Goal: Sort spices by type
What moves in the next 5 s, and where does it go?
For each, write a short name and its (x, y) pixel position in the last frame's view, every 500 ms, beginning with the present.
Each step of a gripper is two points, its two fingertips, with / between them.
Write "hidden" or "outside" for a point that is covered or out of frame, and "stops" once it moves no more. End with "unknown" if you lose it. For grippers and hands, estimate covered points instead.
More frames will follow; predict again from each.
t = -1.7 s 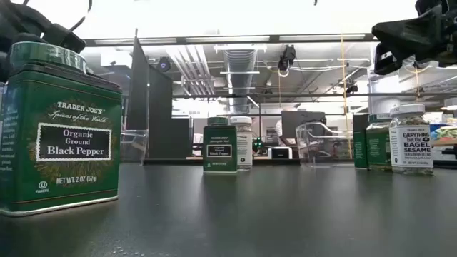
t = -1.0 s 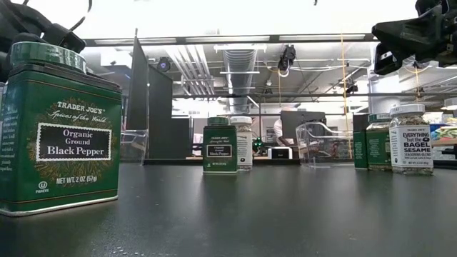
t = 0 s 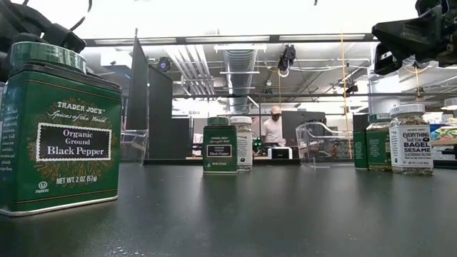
left gripper: (96, 77)/(94, 74) (96, 77)/(94, 74) (96, 77)/(94, 74) (109, 73)/(108, 73) (124, 65)/(123, 68) (126, 54)/(126, 57) (126, 54)/(126, 57) (126, 54)/(126, 57) (126, 54)/(126, 57) (126, 49)/(126, 53) (126, 47)/(126, 51)
right gripper: (372, 29)/(372, 32) (372, 29)/(372, 32) (372, 29)/(372, 32) (371, 27)/(371, 30) (364, 28)/(364, 32) (350, 36)/(350, 41) (346, 27)/(346, 31) (341, 17)/(342, 22) (337, 8)/(338, 13) (357, 58)/(360, 59) (368, 85)/(372, 85)

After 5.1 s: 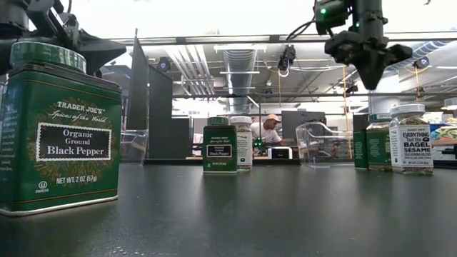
green-label spice jar: (381, 142) (381, 142) (381, 142) (382, 142) (384, 142) (383, 114) (356, 72) (321, 94) (332, 111) (342, 126) (345, 135)
right gripper: (369, 89)/(373, 89) (376, 104)/(398, 106) (367, 116)/(395, 118) (372, 126)/(398, 126) (374, 127)/(396, 127) (371, 98)/(392, 96) (346, 58)/(368, 59) (311, 82)/(331, 82) (322, 100)/(340, 99) (331, 114)/(348, 112) (335, 123)/(353, 122)

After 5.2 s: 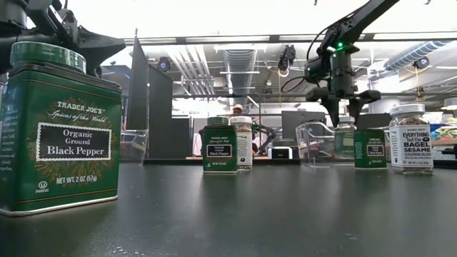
left gripper: (126, 43)/(125, 46) (126, 43)/(125, 46) (126, 43)/(125, 46) (126, 43)/(125, 46) (126, 43)/(125, 47) (126, 43)/(125, 47) (128, 43)/(127, 47) (136, 32)/(135, 36) (171, 49)/(171, 53) (191, 68)/(189, 72) (217, 92)/(214, 96)
right gripper: (336, 127)/(354, 126) (333, 131)/(351, 130) (333, 131)/(351, 130) (332, 130)/(352, 129) (322, 108)/(343, 110) (302, 55)/(316, 64) (297, 18)/(303, 31) (305, 8)/(307, 22) (314, 21)/(313, 36) (333, 21)/(331, 35) (333, 25)/(331, 37)

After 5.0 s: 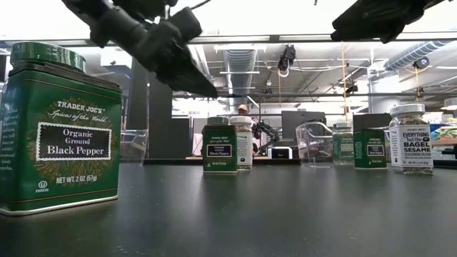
green black pepper tin: (220, 149) (220, 149) (220, 149) (221, 149) (220, 105) (170, 19) (57, 1) hidden hidden hidden hidden
left gripper: (217, 92)/(214, 96) (219, 114)/(215, 115) (219, 127)/(216, 126) (218, 137)/(217, 136) (214, 95)/(213, 97) (161, 16)/(166, 16) outside outside outside outside outside
right gripper: (333, 25)/(331, 37) (333, 27)/(332, 40) (333, 27)/(332, 40) (333, 28)/(332, 40) (333, 28)/(332, 40) (326, 22)/(325, 33) (320, 24)/(319, 34) (315, 9)/(313, 20) (312, 10)/(309, 23) (311, 24)/(308, 39) (310, 34)/(308, 51)

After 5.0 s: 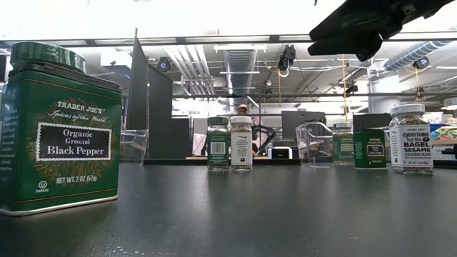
right gripper: (310, 34)/(308, 51) (309, 34)/(308, 50) (310, 35)/(308, 51) (310, 37)/(308, 52) (310, 37)/(308, 53) (299, 21)/(299, 30) (281, 13)/(283, 18) (263, 17)/(267, 24) (245, 21)/(250, 30) (228, 13)/(234, 23) (221, 21)/(226, 29)

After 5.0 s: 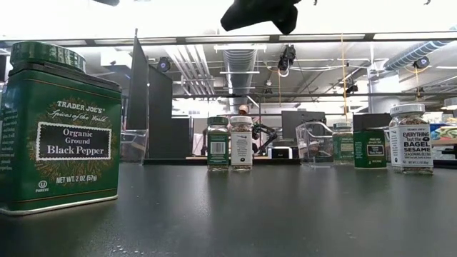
right gripper: (221, 21)/(226, 29) (246, 24)/(250, 30) (264, 14)/(268, 20) (271, 12)/(275, 18) (272, 17)/(276, 23) (275, 23)/(279, 29) (284, 40)/(288, 44) (293, 57)/(297, 60) (335, 81)/(338, 81) (343, 92)/(347, 92) (309, 87)/(312, 88)

